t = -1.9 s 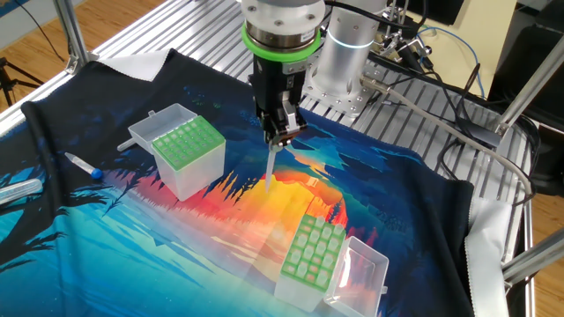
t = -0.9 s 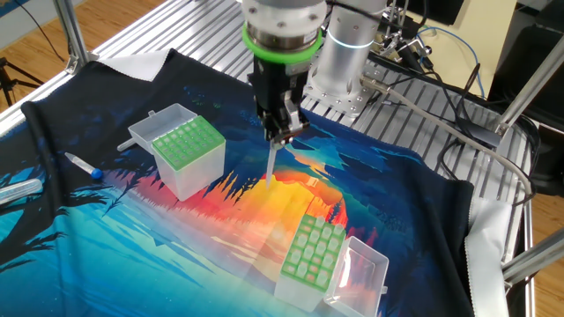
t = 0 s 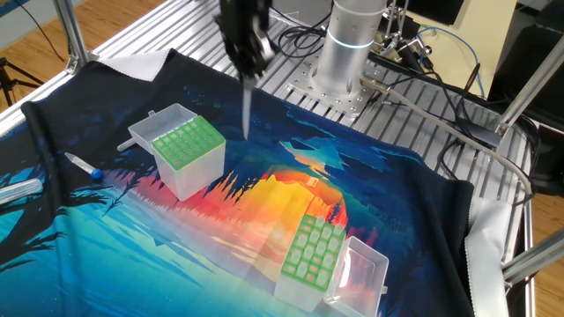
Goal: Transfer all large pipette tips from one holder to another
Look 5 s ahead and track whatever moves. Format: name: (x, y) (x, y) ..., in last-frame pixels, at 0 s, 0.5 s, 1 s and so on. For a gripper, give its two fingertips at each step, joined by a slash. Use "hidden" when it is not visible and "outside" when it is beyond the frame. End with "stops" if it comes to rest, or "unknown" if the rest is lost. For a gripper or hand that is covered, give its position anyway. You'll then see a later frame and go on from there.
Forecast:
translucent pipette tip: (247, 109) (227, 93) (209, 87) (201, 85) (199, 85) (200, 85) (199, 85) (202, 84) (202, 66) (198, 70) (194, 80)
gripper: (244, 80)/(241, 76) (219, 65)/(216, 62) (202, 60)/(198, 57) (196, 59)/(192, 56) (196, 58)/(191, 56) (196, 59)/(192, 56) (195, 58)/(192, 55) (196, 56)/(193, 53) (196, 35)/(193, 32) (189, 39)/(186, 37) (189, 56)/(186, 53)

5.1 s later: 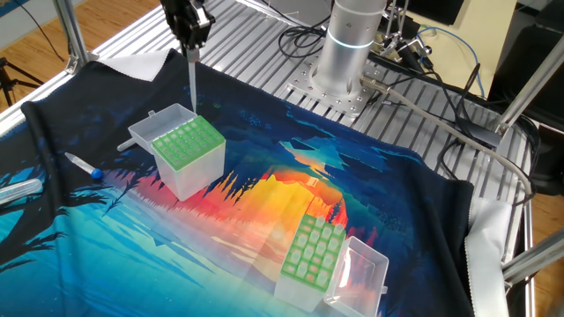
translucent pipette tip: (193, 82) (193, 87) (194, 90) (193, 92) (191, 93) (192, 95) (193, 99) (194, 103) (194, 106) (194, 108) (197, 133)
gripper: (189, 57)/(186, 54) (190, 63)/(187, 61) (191, 66)/(188, 63) (190, 68)/(187, 66) (188, 70)/(185, 67) (188, 72)/(185, 70) (189, 77)/(186, 75) (190, 81)/(188, 78) (191, 84)/(188, 82) stops

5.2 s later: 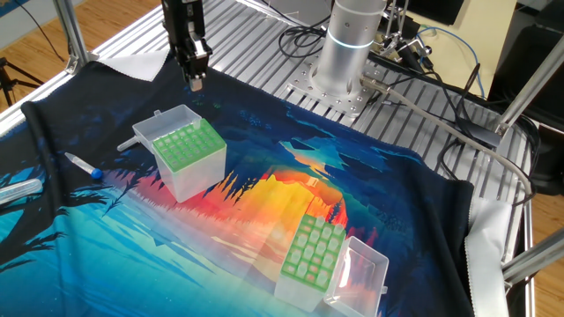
gripper: (193, 86)/(189, 80) (204, 77)/(204, 76) (217, 67)/(217, 67) (219, 66)/(219, 66) (219, 66)/(219, 66) (217, 66)/(217, 66) (221, 69)/(221, 69) (244, 97)/(244, 97) (253, 118)/(253, 118) stops

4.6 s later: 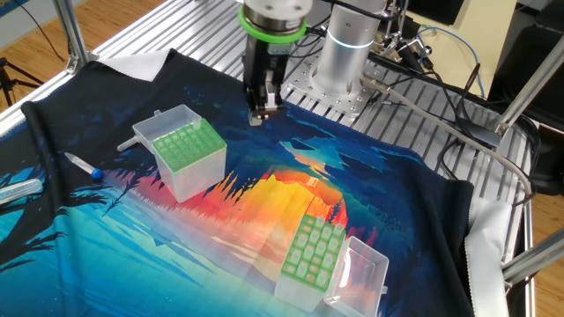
gripper: (252, 119)/(252, 119) (252, 119)/(252, 119) (252, 119)/(252, 119) (259, 129)/(259, 129) (282, 153)/(282, 153) (303, 169)/(303, 169) (314, 186)/(314, 186) (313, 191)/(313, 191) stops

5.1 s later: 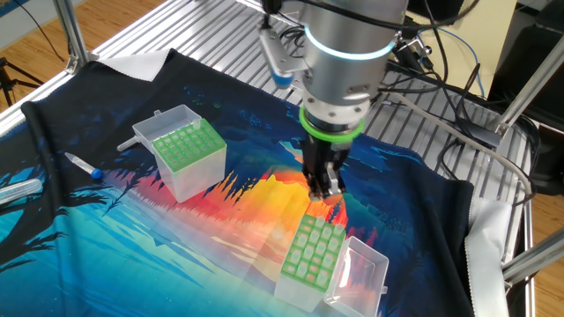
gripper: (316, 196)/(316, 196) (326, 211)/(322, 202) (328, 214)/(325, 205) (326, 216)/(324, 207) (325, 218)/(323, 209) (323, 222)/(322, 212) (321, 222)/(320, 213) stops

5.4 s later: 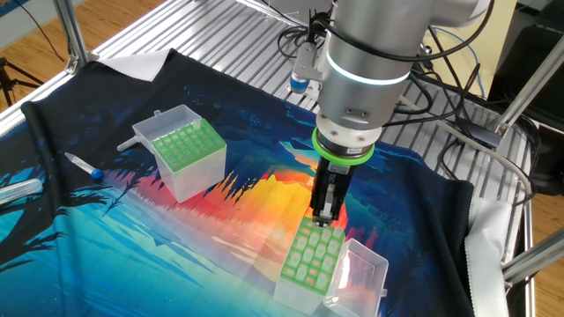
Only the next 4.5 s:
translucent pipette tip: (314, 242) (314, 241) (315, 239) (316, 237) (320, 233) (323, 228) (323, 219) (325, 206) (327, 192) (317, 184)
gripper: (320, 224)/(321, 220) (321, 223)/(321, 219) (321, 222)/(322, 217) (322, 216)/(322, 211) (329, 212)/(329, 208) (330, 205)/(330, 201) (332, 195)/(332, 191) (335, 183)/(334, 178) (334, 172)/(333, 167) (323, 159)/(320, 154)

